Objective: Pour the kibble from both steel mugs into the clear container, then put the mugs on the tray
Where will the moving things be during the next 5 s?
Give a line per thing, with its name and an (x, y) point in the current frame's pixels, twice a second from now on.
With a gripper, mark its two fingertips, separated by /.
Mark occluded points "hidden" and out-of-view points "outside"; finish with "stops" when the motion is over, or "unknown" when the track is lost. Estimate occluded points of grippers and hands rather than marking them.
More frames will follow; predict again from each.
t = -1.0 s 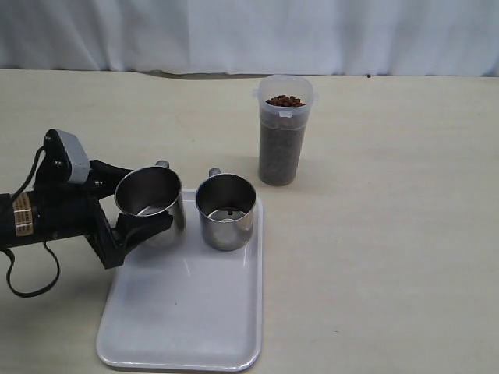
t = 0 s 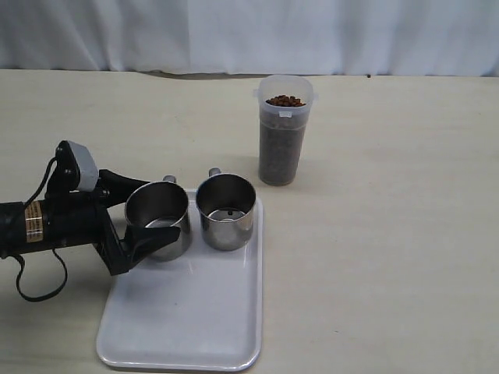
robot's left gripper: (159, 194)/(177, 226) (160, 194)/(178, 229) (156, 182)/(174, 218) (157, 170)/(174, 210) (116, 103)/(116, 104) outside outside outside outside stops

